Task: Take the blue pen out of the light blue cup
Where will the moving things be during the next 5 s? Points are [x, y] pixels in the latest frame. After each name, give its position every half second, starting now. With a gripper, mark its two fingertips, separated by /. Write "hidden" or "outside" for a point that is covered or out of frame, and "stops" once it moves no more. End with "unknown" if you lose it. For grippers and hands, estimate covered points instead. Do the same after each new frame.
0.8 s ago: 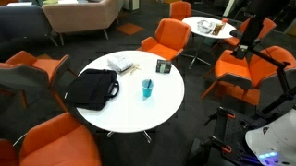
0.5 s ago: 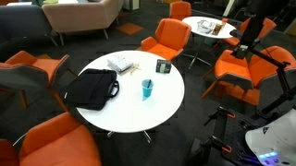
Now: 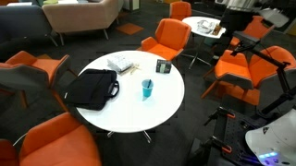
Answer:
gripper: [216, 56]/[212, 64] [181, 69]/[177, 79] [171, 72]/[172, 83] [169, 69]/[171, 81] [166, 72]/[169, 83] [156, 77]/[158, 83] [148, 80]/[151, 84] [144, 81]/[147, 84] [145, 82]/[148, 84] [146, 84]/[149, 86] [147, 84]/[149, 86]

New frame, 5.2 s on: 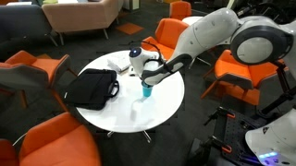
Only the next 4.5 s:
blue pen: [148, 87] [147, 86] [147, 79] [144, 76] [139, 96] [136, 112] stops
gripper: [147, 84]/[149, 86] [147, 84]/[147, 84] [148, 75]/[148, 76] [145, 70]/[146, 70] [140, 94]/[140, 94] [136, 107]/[136, 107] [130, 99]/[137, 102] [133, 80]/[143, 87] [138, 76]/[148, 84] [140, 75]/[151, 83]

